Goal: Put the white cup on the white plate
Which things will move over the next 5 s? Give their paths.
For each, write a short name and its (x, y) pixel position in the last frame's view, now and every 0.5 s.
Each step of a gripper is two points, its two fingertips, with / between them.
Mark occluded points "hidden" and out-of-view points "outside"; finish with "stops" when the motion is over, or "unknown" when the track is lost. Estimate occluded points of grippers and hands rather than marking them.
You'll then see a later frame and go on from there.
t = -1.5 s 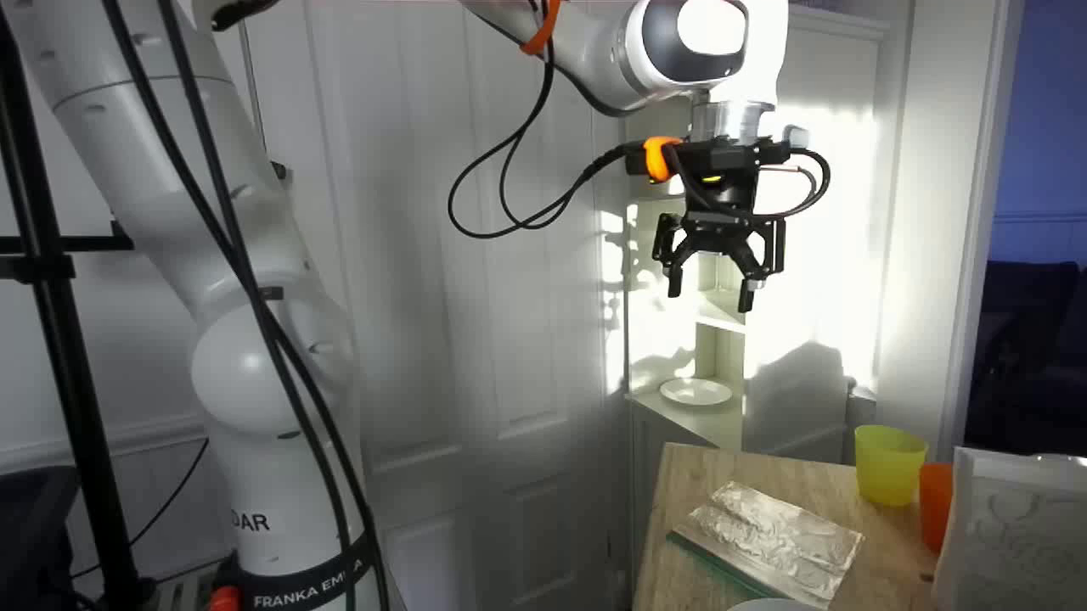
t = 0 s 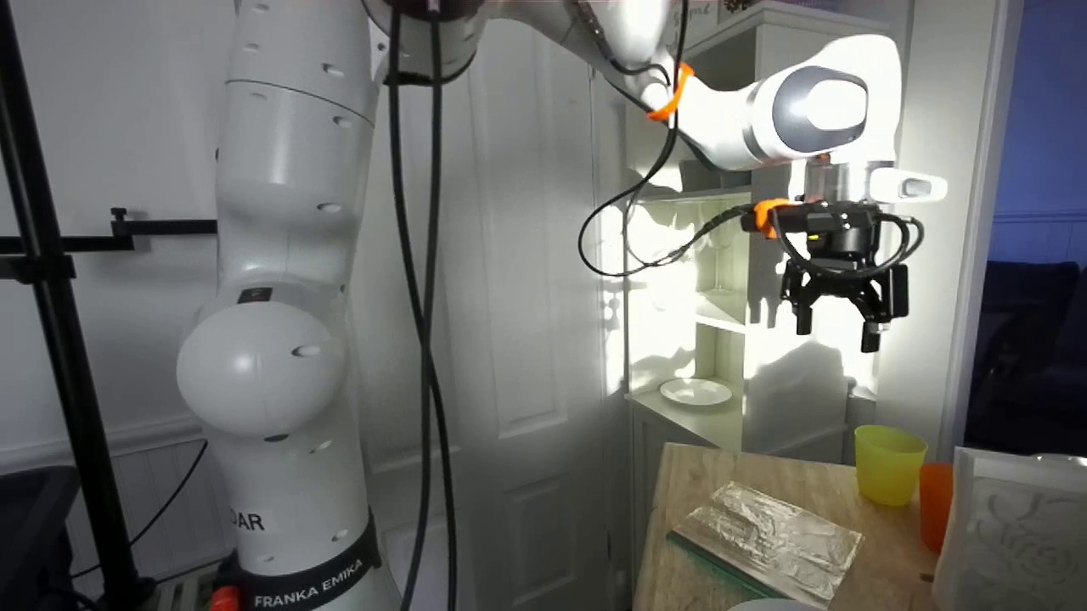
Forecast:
white mug: hidden hidden hidden hidden hidden hidden hidden hidden hidden (1073, 397) (1079, 333)
gripper: (867, 349)/(806, 335) (954, 415)/(891, 388) (1000, 425)/(934, 394) (1016, 441)/(950, 407) (1048, 463)/(980, 427) (1064, 473)/(998, 438) (1058, 486)/(1026, 467) (1067, 491)/(1060, 487) outside outside outside

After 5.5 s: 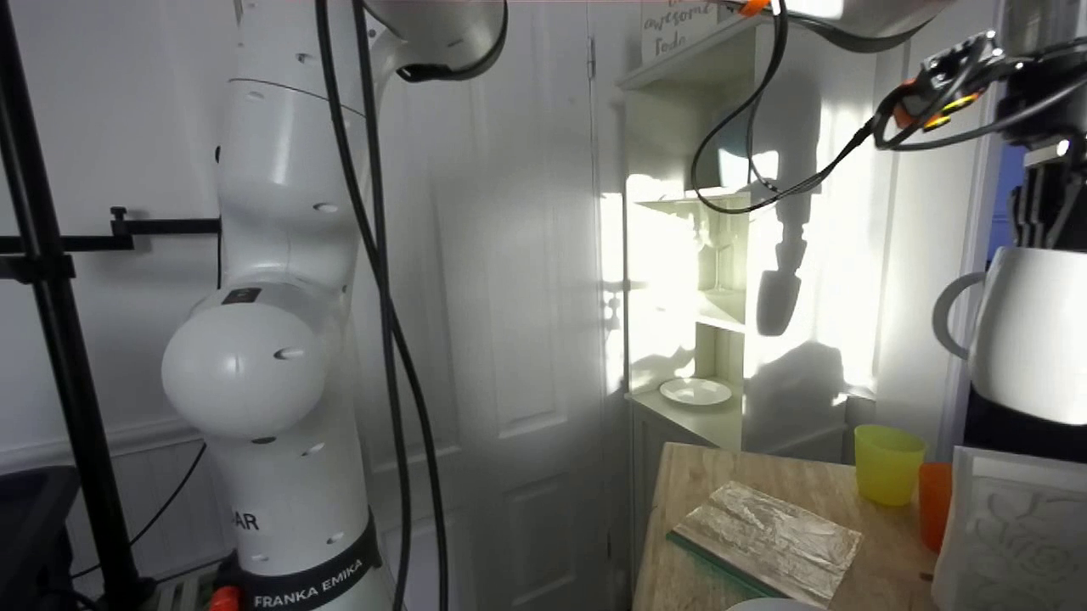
white mug: (1038, 334) (877, 399) (861, 426) (871, 478) (880, 529) (879, 567) (847, 569) (823, 567) (812, 577) (799, 593) (811, 600)
gripper: (1062, 307)/(1056, 306) (871, 381)/(869, 380) (859, 406)/(857, 404) (859, 410)/(857, 408) (884, 488)/(883, 484) (889, 542)/(890, 536) (848, 528)/(849, 522) (827, 531)/(828, 525) (818, 544)/(820, 538) (809, 570)/(811, 564) (828, 589)/(830, 583)

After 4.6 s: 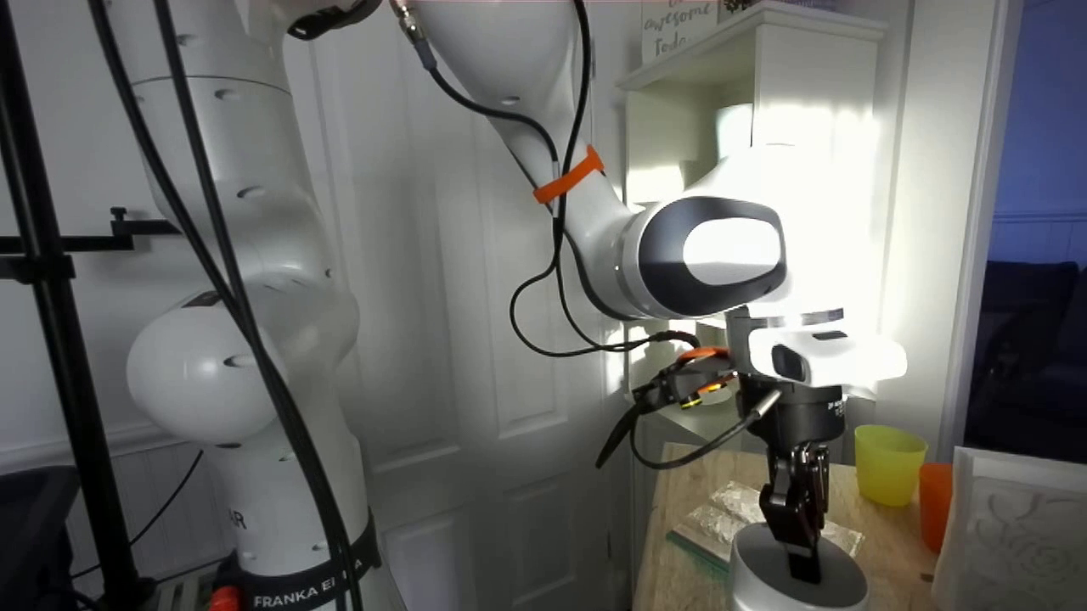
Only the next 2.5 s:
white mug: (797, 596) (814, 601) (832, 605) stops
gripper: (808, 575)/(810, 569) (835, 591)/(837, 585) (849, 595)/(851, 589) (856, 599)/(866, 571) (874, 594)/(886, 537) (996, 467)/(931, 416)

